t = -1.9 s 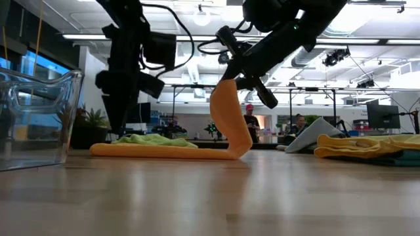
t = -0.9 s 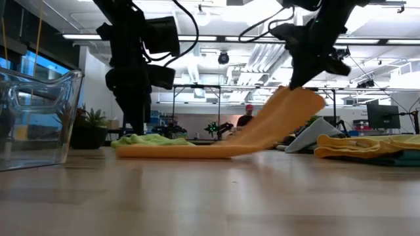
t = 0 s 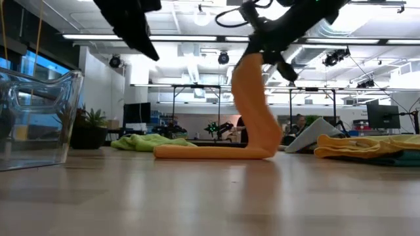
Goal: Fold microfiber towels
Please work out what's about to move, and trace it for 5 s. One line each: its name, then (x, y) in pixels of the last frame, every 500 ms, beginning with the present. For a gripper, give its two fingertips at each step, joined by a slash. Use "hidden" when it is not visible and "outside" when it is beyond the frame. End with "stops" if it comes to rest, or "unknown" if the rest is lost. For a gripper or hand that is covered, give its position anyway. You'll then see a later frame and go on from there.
orange towel: (238, 123) (219, 136) (217, 140) (215, 145) (214, 149) (214, 149) (222, 142) (256, 134) (329, 126) (374, 123) (379, 126)
robot's left gripper: (158, 61)/(158, 61) (156, 52)/(156, 52) (156, 52)/(156, 52) (156, 53)/(156, 53) (156, 53)/(156, 53) stops
robot's right gripper: (236, 72)/(236, 72) (214, 97)/(214, 97) (208, 102)/(208, 102) (202, 88)/(213, 104) (247, 113)/(265, 125) (241, 153)/(262, 162) (250, 155)/(251, 156) (275, 108)/(275, 108) (356, 87)/(356, 87) (407, 105)/(407, 105) (418, 99)/(418, 99)

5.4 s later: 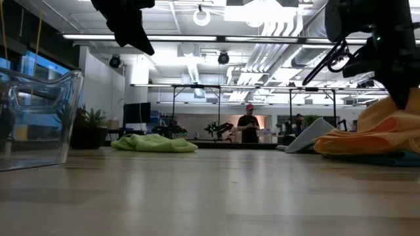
orange towel: (382, 128) (382, 132) (382, 134) (373, 135) (336, 136) (307, 135) stops
yellow towel: (375, 146) (375, 146) (375, 146) (368, 147) (331, 147) (302, 146) (299, 146) stops
teal towel: (384, 159) (384, 159) (384, 159) (375, 159) (336, 159) (305, 158) stops
robot's left gripper: (153, 54)/(153, 54) (153, 54)/(153, 54) (153, 54)/(153, 54) (153, 54)/(153, 54) (154, 55)/(154, 55) (154, 55)/(154, 55) (153, 55)/(153, 55) (154, 55)/(154, 55) (154, 56)/(154, 56) (154, 56)/(154, 56) (178, 47)/(178, 47)
robot's right gripper: (409, 108)/(409, 108) (419, 105)/outside (373, 116)/(383, 114) (383, 149)/(384, 149) (297, 153)/(297, 153) (264, 120)/(264, 120) (309, 110)/(315, 111) (314, 138)/(334, 144) (304, 122)/(319, 133) (289, 105)/(301, 118) (287, 103)/(300, 116)

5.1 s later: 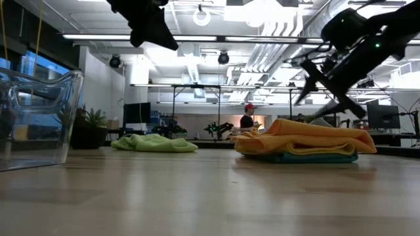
robot's left gripper: (177, 49)/(177, 49) (178, 48)/(178, 48) (178, 48)/(178, 48) (178, 49)/(178, 49) (178, 49)/(178, 49) (173, 52)/(173, 52) (170, 55)/(170, 55) stops
robot's right gripper: (294, 107)/(308, 120) (297, 117)/(313, 122) (285, 131)/(289, 127) (287, 148)/(287, 145) (281, 152)/(282, 150) (286, 154)/(286, 153) (275, 140)/(275, 140) (273, 128)/(273, 128) (284, 143)/(286, 141) (287, 154)/(288, 152) (284, 155)/(285, 154)

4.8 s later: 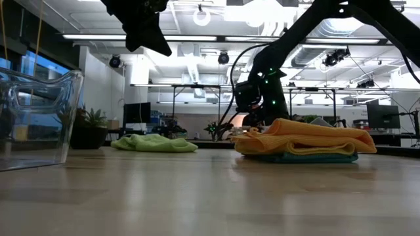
gray towel: (314, 137) (299, 136) (255, 120) (220, 111) (218, 104) (217, 100) stops
robot's left gripper: (170, 55)/(170, 55) (170, 55)/(170, 55) (178, 48)/(178, 48) (188, 64)/(188, 63) (169, 86)/(171, 86) (178, 110)/(178, 106) (184, 137)/(193, 129) (181, 136)/(196, 122) (177, 139)/(191, 128) (176, 139)/(188, 130) (180, 137)/(187, 131)
robot's right gripper: (286, 155)/(286, 154) (268, 141)/(268, 141) (229, 76)/(229, 76) (206, 50)/(206, 50) (201, 33)/(201, 33) (207, 24)/(207, 24) stops

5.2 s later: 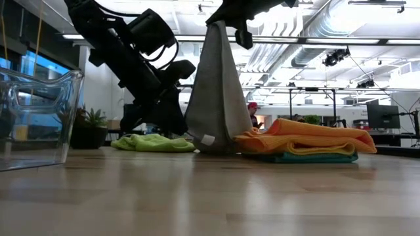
gray towel: (218, 100) (219, 93) (218, 85) (210, 78) (202, 70) (186, 77) (171, 94) (168, 92) (165, 95) (160, 103) (163, 107)
robot's left gripper: (183, 134)/(186, 132) (183, 109)/(183, 109) (172, 57)/(172, 57) (167, 34)/(167, 34) (156, 24)/(156, 24) (130, 20)/(130, 20) (101, 42)/(101, 42) (73, 38)/(73, 38) (52, 22)/(52, 22) (68, 41)/(68, 41) (110, 55)/(110, 55)
robot's right gripper: (207, 24)/(207, 24) (217, 27)/(217, 27) (242, 33)/(242, 33) (239, 32)/(239, 32) (226, 8)/(226, 8) (214, 17)/(214, 17) (232, 52)/(232, 52) (232, 48)/(232, 48) (231, 15)/(231, 15) (224, 54)/(224, 54) (205, 56)/(205, 56)

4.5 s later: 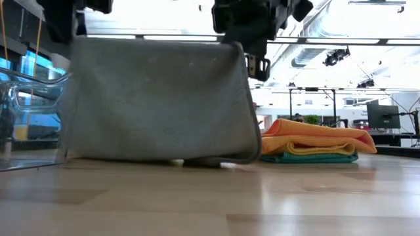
gray towel: (160, 103) (163, 107) (192, 94) (204, 102) (214, 108) (213, 106) (212, 107) (210, 120) (210, 131) (211, 139) (211, 141)
robot's left gripper: (68, 41)/(68, 41) (110, 55)/(110, 55) (147, 33)/(147, 33) (165, 41)/(165, 41) (152, 66)/(152, 66) (127, 62)/(127, 62) (118, 60)/(118, 60) (141, 85)/(141, 85) (145, 119)/(145, 119) (140, 120)/(141, 120) (145, 96)/(148, 94)
robot's right gripper: (224, 54)/(224, 54) (205, 56)/(205, 56) (227, 50)/(227, 50) (255, 60)/(255, 60) (265, 82)/(265, 82) (289, 77)/(289, 77) (291, 69)/(291, 69) (270, 91)/(270, 91) (270, 110)/(270, 110) (271, 112)/(275, 115) (275, 100)/(282, 106)

